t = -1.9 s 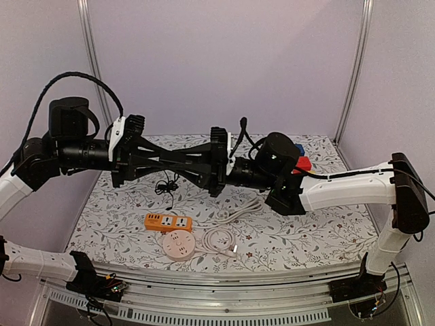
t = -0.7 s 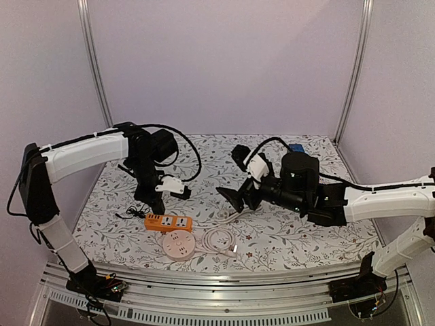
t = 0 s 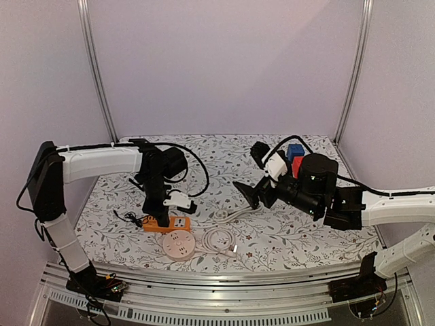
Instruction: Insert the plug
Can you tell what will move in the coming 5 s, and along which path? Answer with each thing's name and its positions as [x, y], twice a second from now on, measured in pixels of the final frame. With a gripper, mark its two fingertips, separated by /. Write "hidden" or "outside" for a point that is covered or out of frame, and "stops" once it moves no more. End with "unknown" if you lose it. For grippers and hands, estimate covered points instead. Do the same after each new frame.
round pink socket with cord: [179, 245] [179, 245] [179, 245] [179, 245] [179, 245] [178, 245] [177, 245] [179, 247] [179, 249] [184, 244] [197, 217]
robot's left gripper: [162, 214]/[161, 220] [162, 218]/[161, 224] [169, 213]/[165, 237] [162, 188]/[161, 215] [153, 199]/[152, 224] [153, 199]/[152, 224] [157, 204]/[151, 230] [210, 227]/[201, 257] [223, 223]/[221, 244] [218, 237]/[218, 239] [226, 198]/[226, 201]
robot's right gripper: [234, 182]/[258, 156] [234, 183]/[258, 157] [233, 183]/[256, 156] [232, 224]/[247, 203] [232, 260]/[240, 245] [234, 253]/[237, 247] [232, 249]/[233, 245] [237, 246]/[238, 242] [235, 242]/[235, 238] [235, 240]/[236, 236] [253, 185]/[276, 158]

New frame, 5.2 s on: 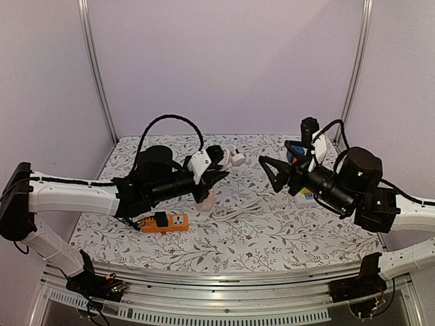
black power adapter: [161, 219] [161, 219] [161, 219] [161, 219] [161, 219] [161, 219] [161, 221] [162, 226] [163, 230] stops
orange power strip: [164, 223] [164, 223] [164, 223] [164, 223] [164, 223] [164, 223] [165, 225] [165, 230] [166, 234] [166, 234] [169, 236]
round pink socket with cord: [205, 198] [209, 187] [226, 182] [267, 186] [282, 203] [286, 218] [291, 220] [285, 224] [278, 229] [266, 239] [259, 243]
robot's left gripper: [225, 168]/[227, 171] [226, 149]/[228, 152] [228, 149]/[230, 152] [216, 142]/[231, 177] [148, 183]/[146, 212] [150, 206]/[146, 231] [152, 220]/[151, 234] [159, 227]/[163, 245] [134, 200]/[136, 225] [127, 221]/[127, 237] [145, 233]/[143, 247]
robot's right gripper: [259, 159]/[283, 144] [232, 143]/[250, 139] [233, 138]/[240, 137] [240, 146]/[247, 145] [289, 133]/[298, 131] [289, 162]/[297, 159] [293, 163]/[301, 160] [287, 169]/[296, 165] [252, 185]/[260, 181] [213, 217]/[221, 214] [198, 225]/[205, 222]

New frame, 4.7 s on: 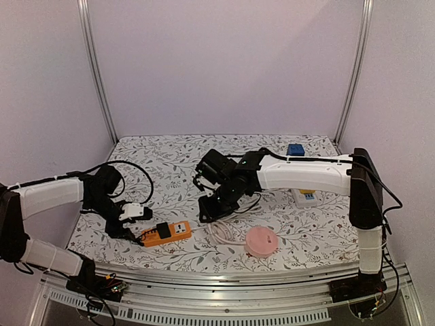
black power adapter: [163, 230] [167, 234] [181, 240] [181, 240] [181, 240] [181, 240] [183, 240] stops
orange power strip: [166, 234] [171, 238] [182, 244] [182, 244] [181, 244] [181, 244] [183, 244] [186, 244] stops
round pink socket with cord: [262, 242] [257, 244] [261, 244] [261, 244] [258, 245] [257, 246] [261, 247] [266, 248] [267, 248] [270, 247] [273, 247]
robot's left gripper: [134, 223]/[133, 239] [149, 236]/[146, 249] [165, 236]/[160, 254] [154, 213]/[153, 234] [148, 218]/[149, 237] [149, 219]/[150, 238] [149, 219]/[150, 238] [151, 221]/[151, 240] [156, 231]/[154, 250] [169, 236]/[165, 254] [168, 224]/[165, 243]
robot's right gripper: [202, 221]/[210, 218] [197, 225]/[205, 223] [202, 226]/[209, 224] [198, 232]/[205, 228] [195, 235]/[203, 232] [193, 237]/[201, 233] [203, 238]/[210, 233] [203, 236]/[211, 232] [204, 234]/[212, 230] [210, 230]/[217, 226] [214, 232]/[222, 228]

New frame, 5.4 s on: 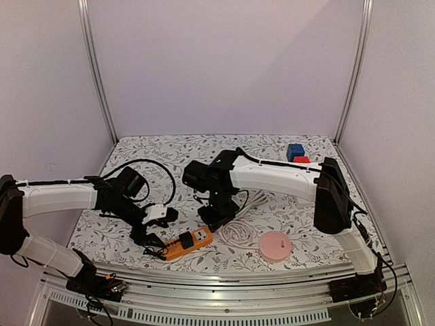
round pink socket with cord: [275, 247] [264, 251] stops
robot's right gripper: [212, 231]/[220, 227] [201, 236]/[209, 232] [200, 237]/[208, 233] [201, 238]/[208, 234] [201, 237]/[209, 233] [192, 234]/[203, 229] [190, 230]/[204, 223] [190, 207]/[206, 198] [199, 251]/[209, 227] [190, 241]/[197, 218] [198, 243]/[204, 222]

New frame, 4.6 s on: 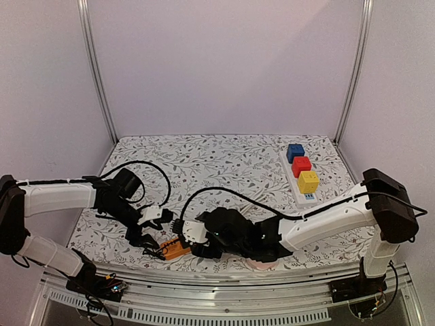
black power adapter: [186, 240] [186, 240] [186, 240] [185, 239] [184, 238] [184, 237] [181, 235] [178, 232] [180, 232] [182, 233] [184, 234]
orange power strip: [186, 244] [186, 244] [186, 244] [186, 243] [185, 243] [184, 242] [182, 240] [179, 236] [180, 237] [182, 237] [184, 238]
round pink socket with cord: [262, 253] [263, 253] [264, 254] [263, 254] [260, 255] [258, 255] [253, 255] [248, 255] [251, 257] [253, 260] [256, 261]
robot's right gripper: [190, 241]/[197, 218] [198, 243]/[204, 223] [199, 238]/[204, 223] [200, 235]/[203, 227] [198, 230]/[201, 222] [196, 235]/[200, 227] [192, 231]/[196, 223] [190, 229]/[195, 222] [193, 230]/[198, 223] [196, 231]/[201, 225] [200, 234]/[205, 227]

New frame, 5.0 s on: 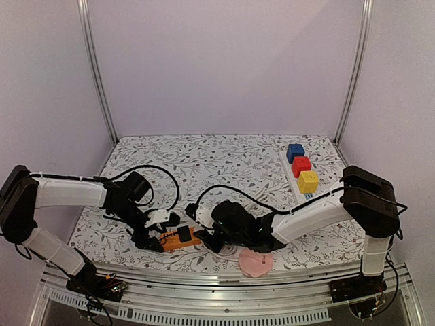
black power adapter: [184, 234] [181, 234] [181, 234] [192, 238] [202, 242] stops
orange power strip: [184, 238] [182, 237] [182, 237] [190, 242] [198, 246] stops
round pink socket with cord: [256, 261] [252, 260] [252, 260] [263, 264] [273, 267] stops
robot's left gripper: [166, 234]/[163, 251] [167, 234]/[164, 251] [167, 232]/[163, 250] [166, 235]/[161, 253] [166, 236]/[161, 253] [166, 236]/[161, 253] [171, 224]/[167, 241] [206, 217]/[207, 224] [208, 223]/[210, 228] [208, 228]/[210, 232] [208, 229]/[209, 231]
robot's right gripper: [200, 234]/[205, 227] [197, 236]/[201, 228] [196, 237]/[201, 229] [209, 240]/[216, 228] [219, 243]/[226, 227] [221, 227]/[228, 219] [217, 233]/[224, 226] [216, 230]/[224, 226] [217, 230]/[222, 228] [216, 230]/[222, 229] [215, 231]/[219, 231]

